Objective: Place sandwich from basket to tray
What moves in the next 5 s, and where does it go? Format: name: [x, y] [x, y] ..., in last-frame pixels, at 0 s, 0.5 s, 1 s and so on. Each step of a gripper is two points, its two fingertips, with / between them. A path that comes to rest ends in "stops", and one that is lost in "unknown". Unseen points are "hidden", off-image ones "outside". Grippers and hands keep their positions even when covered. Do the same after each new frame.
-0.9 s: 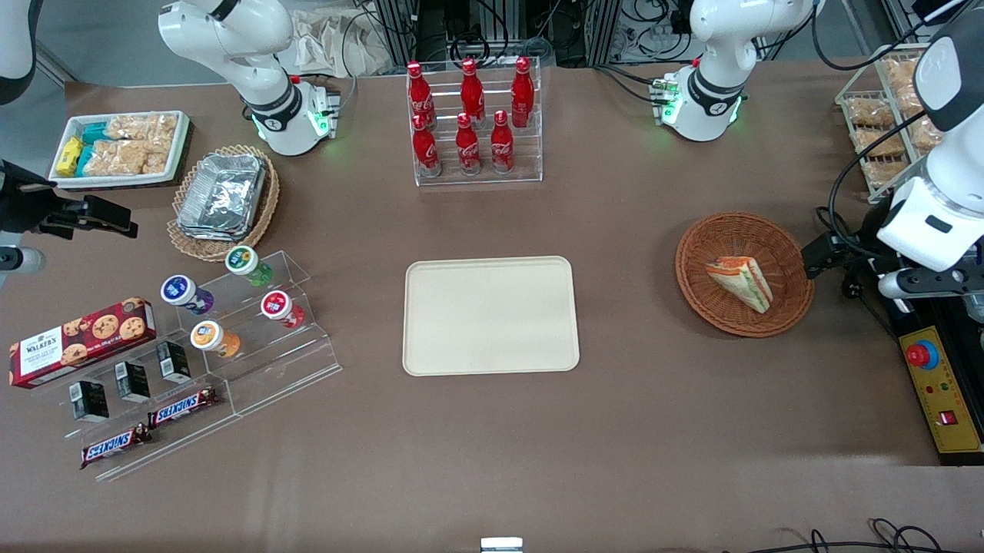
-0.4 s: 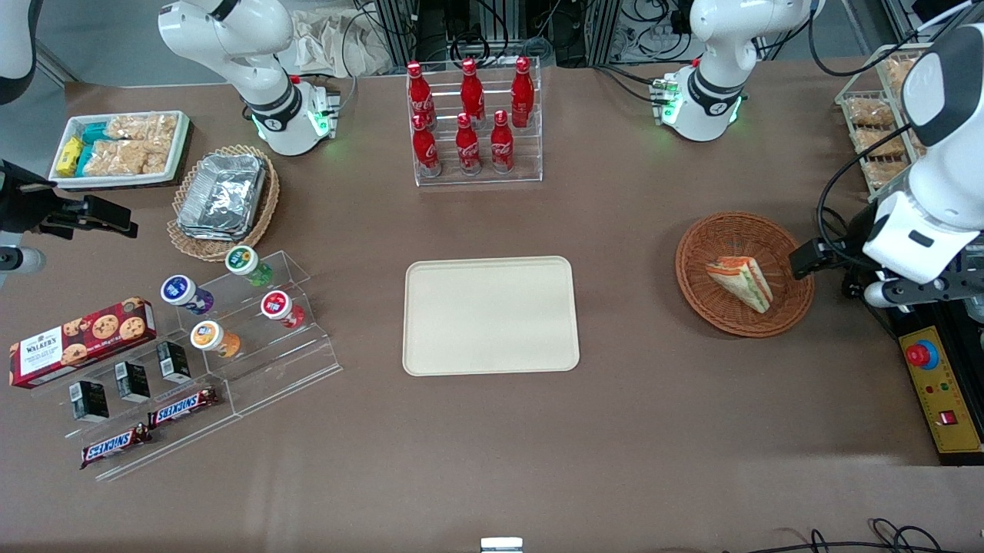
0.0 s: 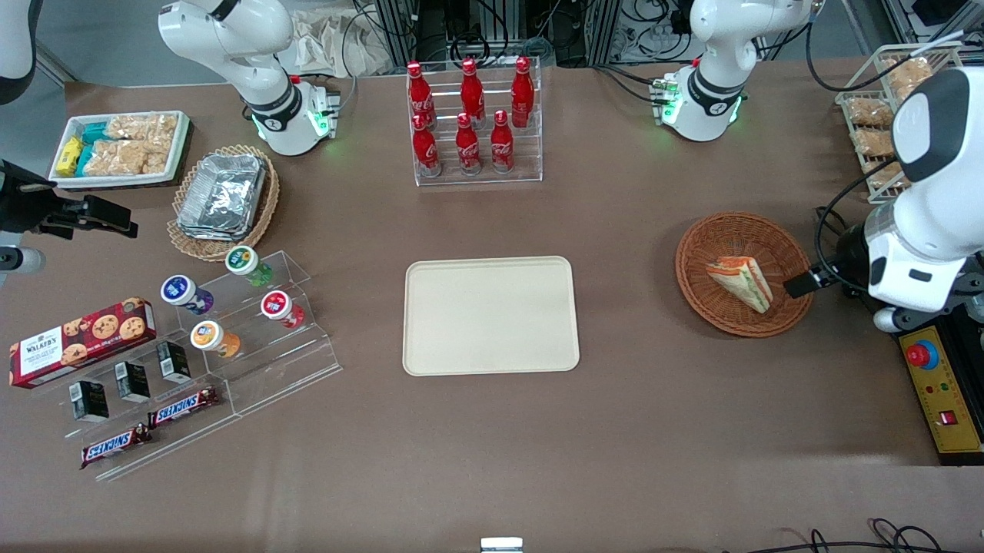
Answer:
wrapped triangular sandwich: [741, 281] [741, 281] [741, 281] [741, 281] [741, 281] [741, 281] [746, 278] [752, 274] [754, 270] [687, 281] [600, 308]
gripper: [790, 292]/[837, 268] [809, 328]/[839, 290] [773, 328]/[797, 291] [756, 314]/[777, 278] [750, 300]/[770, 265] [741, 298]/[760, 264] [735, 297]/[751, 267] [739, 290]/[746, 277] [750, 271]/[755, 263] [678, 274]/[686, 269] [584, 291]/[595, 290]

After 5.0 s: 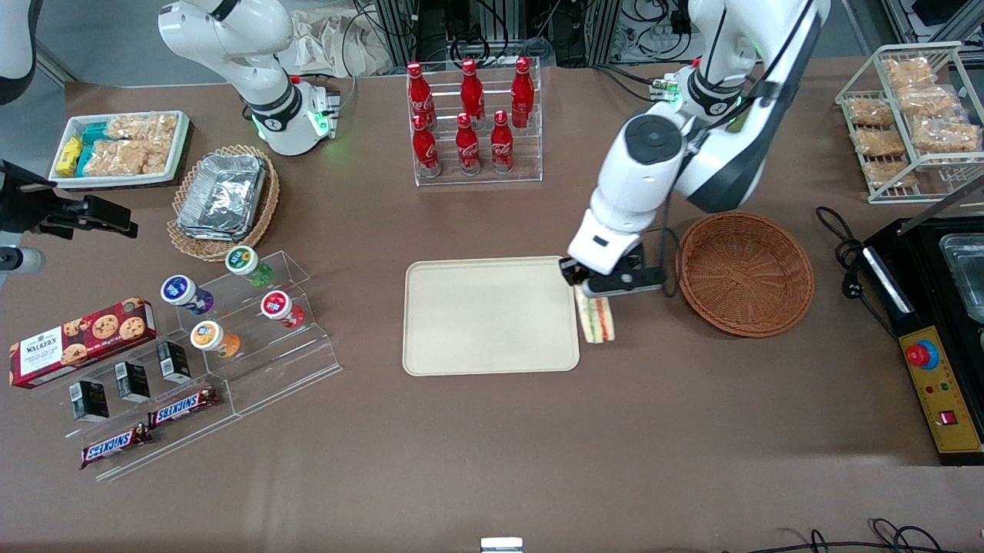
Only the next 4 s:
wrapped triangular sandwich: [593, 310] [566, 316] [553, 319] stops
gripper: [580, 292]/[590, 291] [544, 304]/[553, 305] [543, 307]/[552, 308] [540, 308]/[558, 309] [530, 307]/[571, 308] [550, 308]/[594, 305] [646, 287]/[699, 280] [737, 282]/[792, 269] [833, 275]/[894, 262]

